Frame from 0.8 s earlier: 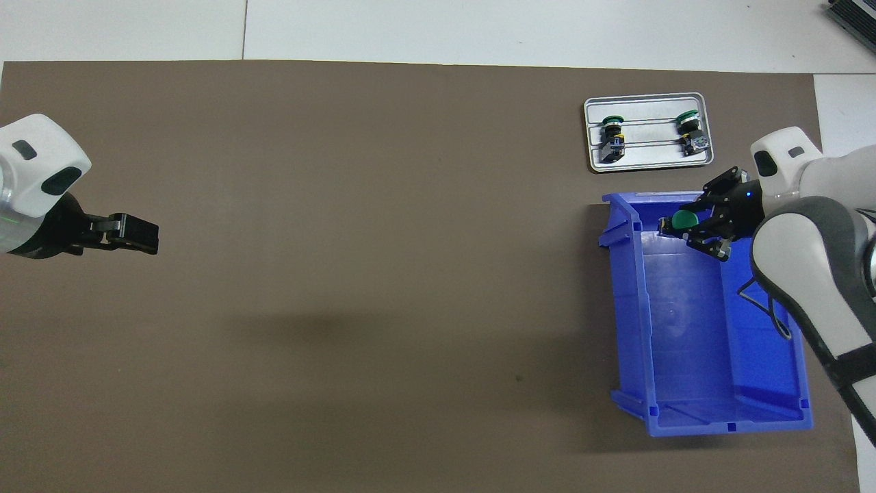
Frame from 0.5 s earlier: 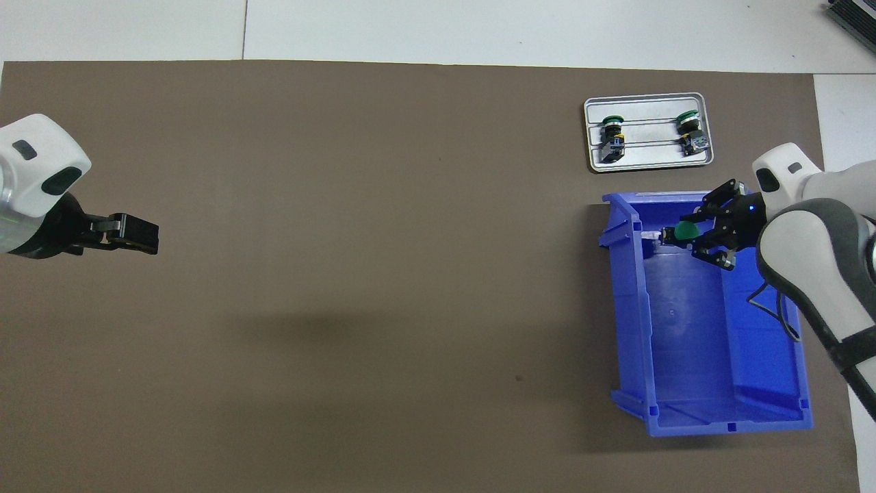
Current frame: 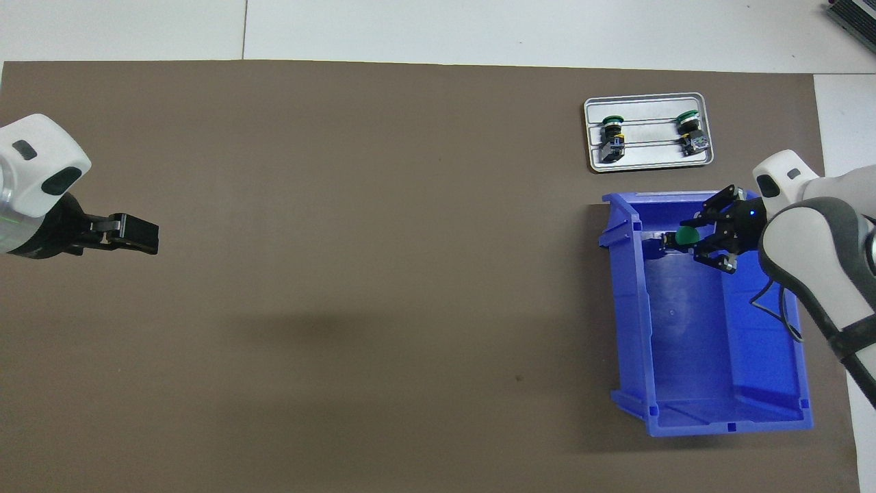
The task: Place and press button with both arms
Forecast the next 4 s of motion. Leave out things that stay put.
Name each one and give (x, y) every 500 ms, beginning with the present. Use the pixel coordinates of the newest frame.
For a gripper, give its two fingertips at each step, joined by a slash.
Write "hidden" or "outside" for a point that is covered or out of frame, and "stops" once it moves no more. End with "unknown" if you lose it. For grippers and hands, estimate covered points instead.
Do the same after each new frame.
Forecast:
robot's right gripper: (683, 227)/(680, 248) (682, 222)/(676, 252) (702, 196)/(687, 244) (728, 200)/(692, 239) (733, 199)/(677, 219) (772, 180)/(703, 180) (814, 187)/(738, 175) (852, 232)/(770, 216) (838, 232)/(760, 218)

